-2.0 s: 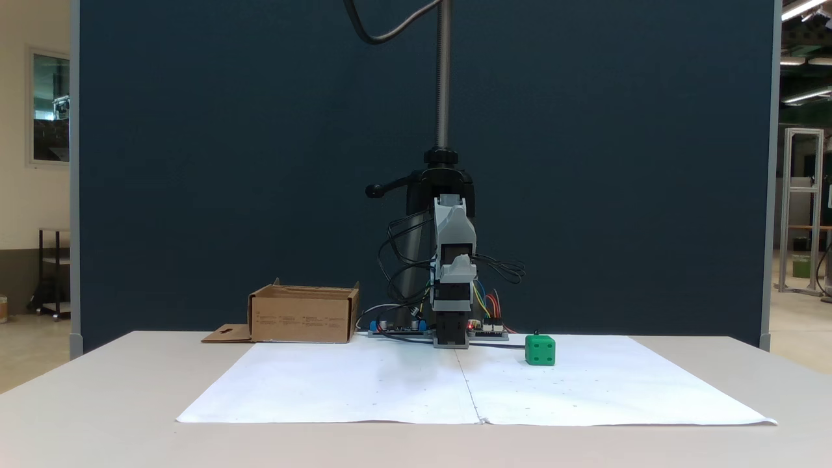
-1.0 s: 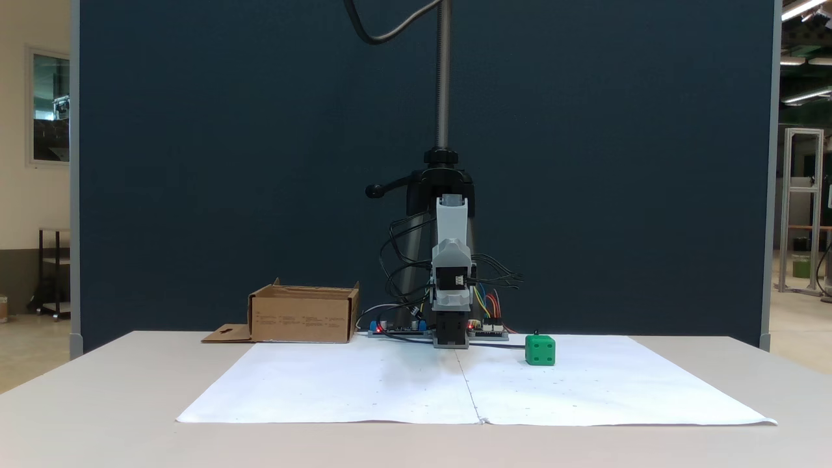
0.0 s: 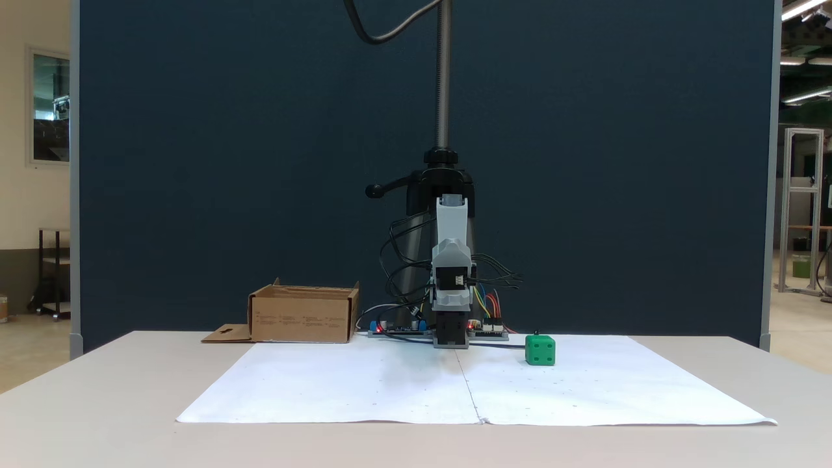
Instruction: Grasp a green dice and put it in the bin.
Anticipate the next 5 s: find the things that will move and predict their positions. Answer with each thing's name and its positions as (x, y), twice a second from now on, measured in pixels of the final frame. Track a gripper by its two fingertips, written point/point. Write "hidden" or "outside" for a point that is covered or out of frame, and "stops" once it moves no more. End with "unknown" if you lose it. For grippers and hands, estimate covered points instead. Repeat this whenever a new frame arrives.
gripper: (453, 246)/(456, 288) (459, 246)/(459, 288) (466, 278)/(464, 314) (478, 261)/(476, 286) (490, 270)/(488, 279) (518, 284)/(516, 287) (532, 281)/(523, 284) (515, 292)/(509, 294) (518, 307)/(518, 307) (516, 325)/(517, 319) (534, 325)/(529, 320)

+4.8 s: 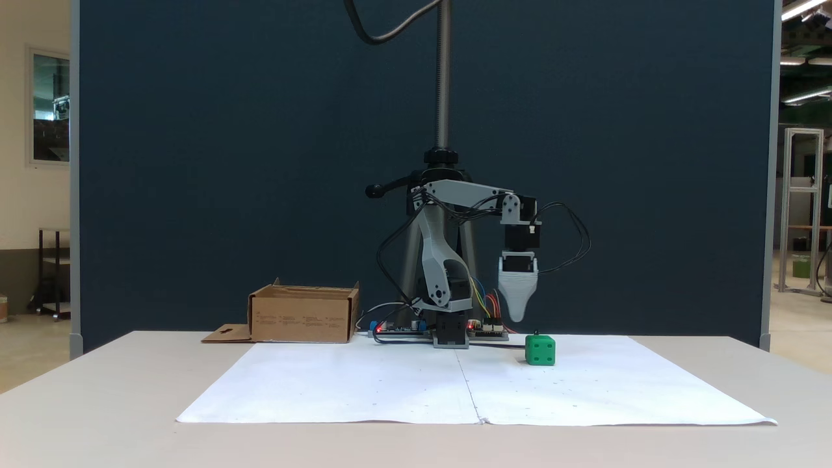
green dice: (539, 350) (539, 350) (539, 350) (539, 350) (539, 350) (539, 350) (536, 347) (529, 342) (411, 285) (294, 227) (300, 256)
gripper: (520, 326)/(519, 320) (535, 329)/(529, 325) (539, 330)/(531, 328) (543, 348)/(533, 343) (538, 361)/(529, 353) (541, 366)/(533, 358) (543, 366)/(537, 360) (531, 360)/(532, 358) (395, 279)/(412, 290) (269, 225)/(281, 240) (281, 259)/(294, 270)

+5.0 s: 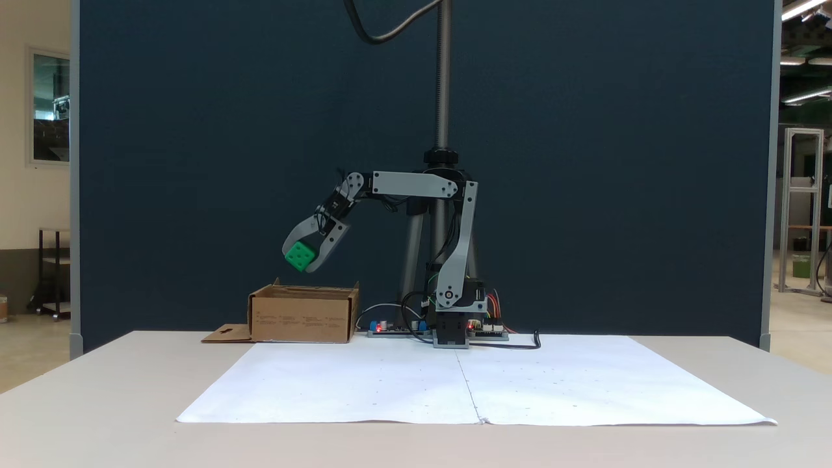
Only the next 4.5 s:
green dice: (300, 256) (306, 276) hidden hidden hidden hidden hidden hidden hidden hidden
gripper: (281, 259)/(294, 270) (285, 283)/(301, 290) (279, 278)/(300, 289) (248, 223)/(274, 247) (360, 255)/(382, 281) (463, 210)/(464, 250) (464, 264)/(465, 302) (465, 285)/(464, 323) (464, 232)/(463, 273) (462, 210)/(463, 249)

